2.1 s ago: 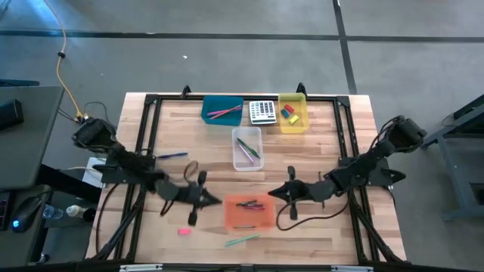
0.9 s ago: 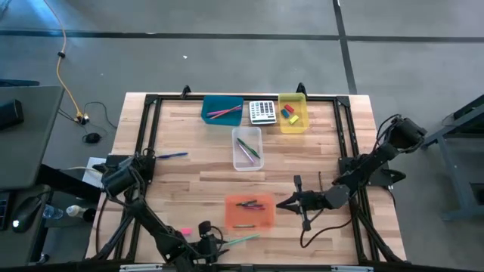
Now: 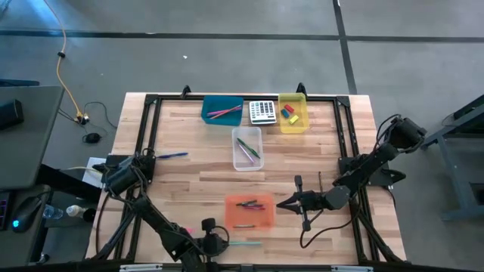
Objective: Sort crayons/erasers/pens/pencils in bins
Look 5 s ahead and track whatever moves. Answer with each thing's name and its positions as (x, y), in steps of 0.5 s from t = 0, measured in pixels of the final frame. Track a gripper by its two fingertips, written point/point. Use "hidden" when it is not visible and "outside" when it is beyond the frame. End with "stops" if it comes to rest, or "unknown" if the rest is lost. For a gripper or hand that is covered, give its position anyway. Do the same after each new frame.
mint green pen: (244, 243) (244, 245) (244, 247) (244, 249) (244, 249) (244, 249) (244, 251) (244, 252) (245, 256) (262, 214) (273, 152)
robot's left gripper: (227, 242)/(227, 242) (226, 244)/(226, 244) (227, 247)/(227, 247) (228, 250)/(228, 250) (229, 250)/(229, 250) (229, 250)/(229, 250) (229, 251)/(229, 251) (229, 252)/(229, 252) (228, 256)/(228, 261) (213, 235)/(212, 239) (217, 220)/(217, 220)
robot's right gripper: (277, 207)/(277, 207) (279, 222)/(279, 222) (267, 259)/(266, 257) (262, 256)/(262, 247) (260, 253)/(261, 246) (259, 256)/(259, 249) (258, 257)/(258, 251) (258, 255)/(258, 254) (259, 259)/(259, 258) (270, 235)/(271, 234) (302, 140)/(303, 139)

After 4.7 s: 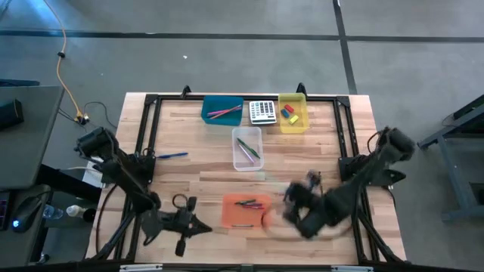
mint green pen: (273, 184) (273, 132) (279, 97) (274, 105) (253, 133) (250, 146) (249, 148) (249, 152) stops
robot's left gripper: (212, 231)/(212, 232) (222, 213)/(222, 213) (223, 185)/(223, 185) (225, 152)/(225, 152) (221, 134)/(221, 134) (221, 134)/(221, 134) (221, 134)/(221, 134) (221, 136)/(221, 136) (222, 144)/(222, 144) stops
robot's right gripper: (286, 191)/(286, 190) (303, 120)/(304, 120) (298, 110)/(298, 109) (285, 108)/(285, 107) (268, 143)/(269, 142) (258, 155)/(258, 155) (258, 155)/(260, 154) (255, 154)/(258, 151) (266, 156)/(266, 156) (278, 155)/(278, 155) (308, 177)/(308, 177)

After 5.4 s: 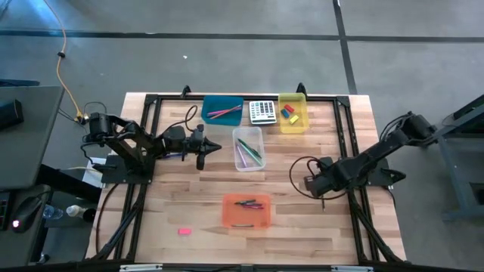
dark pencil: (321, 190) (321, 190) (309, 183) (297, 177) (275, 163) (260, 155) (257, 154) (255, 149) (250, 137) (230, 113) (223, 111)
robot's left gripper: (222, 148)/(222, 148) (222, 148)/(222, 148) (222, 148)/(222, 148) (223, 148)/(223, 148) (232, 151)/(232, 152) (247, 146)/(245, 152) (260, 145)/(258, 153) (261, 150)/(261, 150) (256, 135)/(256, 135) (235, 100)/(235, 100) (235, 101)/(236, 101)
robot's right gripper: (320, 182)/(322, 182) (318, 184)/(321, 184) (316, 185)/(317, 185) (300, 175)/(300, 175) (268, 160)/(268, 160) (260, 150)/(260, 150) (256, 153)/(256, 153) (256, 153)/(256, 152) (257, 145)/(260, 136) (260, 145)/(261, 142) (260, 144)/(260, 143)

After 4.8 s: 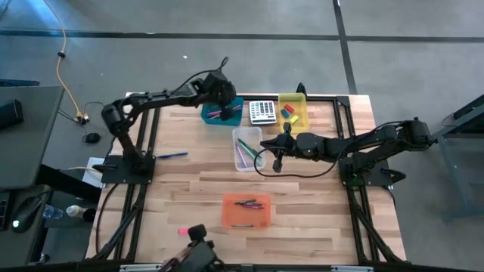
pink eraser: (185, 231) (185, 231) (185, 231) (185, 231) (185, 231) (185, 231) (185, 231) (185, 231) (199, 225) (205, 221) (209, 216)
robot's left gripper: (234, 99)/(234, 99) (234, 102)/(234, 103) (234, 101)/(235, 104) (227, 130)/(227, 130) (203, 186)/(203, 186) (179, 221)/(179, 226) (180, 223)/(181, 234) (184, 228)/(184, 229) (194, 224)/(194, 225) (202, 217)/(202, 222) (201, 217)/(201, 220)
robot's right gripper: (260, 144)/(260, 143) (260, 143)/(260, 143) (261, 145)/(261, 145) (273, 148)/(273, 148) (275, 147)/(275, 147) (274, 153)/(274, 153) (274, 152)/(274, 152) (274, 152)/(274, 152) (264, 164)/(264, 164) (263, 173)/(263, 173) (264, 175)/(264, 175)

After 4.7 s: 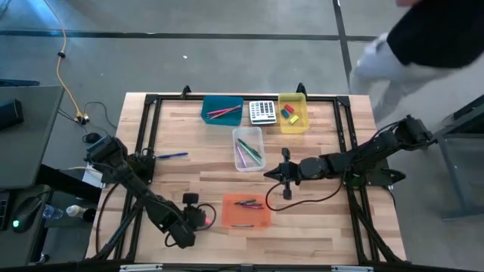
pink eraser: (205, 221) (212, 212) (218, 204) (236, 194) (248, 189) (252, 181) hidden hidden hidden hidden hidden
robot's left gripper: (201, 218)/(200, 222) (201, 218)/(201, 219) (210, 207)/(210, 207) (236, 194)/(236, 194) (245, 190)/(245, 190) (242, 179)/(241, 185) (233, 177)/(233, 181) (229, 171)/(229, 171) (202, 158)/(202, 158) (193, 147)/(193, 147) (186, 148)/(186, 152)
robot's right gripper: (264, 175)/(264, 175) (264, 175)/(264, 175) (260, 179)/(260, 179) (252, 196)/(250, 186) (247, 193)/(246, 186) (251, 181)/(251, 180) (282, 123)/(282, 123) (290, 111)/(290, 111) (287, 111)/(290, 108) (288, 105)/(291, 102) (282, 110)/(282, 109)

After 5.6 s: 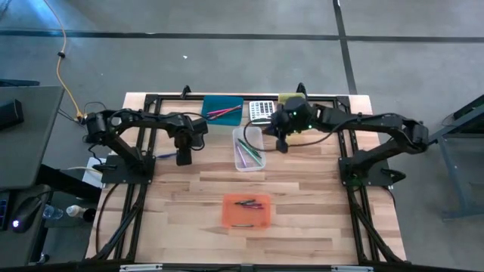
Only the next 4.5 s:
blue pen: (172, 156) (177, 152) (205, 153) (240, 149) (247, 154) stops
robot's left gripper: (184, 150)/(184, 154) (186, 151)/(186, 151) (213, 149)/(213, 149) (242, 132)/(242, 132) (250, 134)/(250, 134) (249, 135)/(249, 135) (231, 149)/(231, 149) (210, 145)/(210, 145) (197, 143)/(197, 143) (190, 143)/(190, 143)
robot's right gripper: (263, 133)/(263, 133) (265, 145)/(265, 145) (274, 139)/(274, 139) (276, 144)/(276, 144) (276, 145)/(276, 145) (275, 142)/(275, 142) (288, 145)/(288, 145) (303, 143)/(303, 143) stops

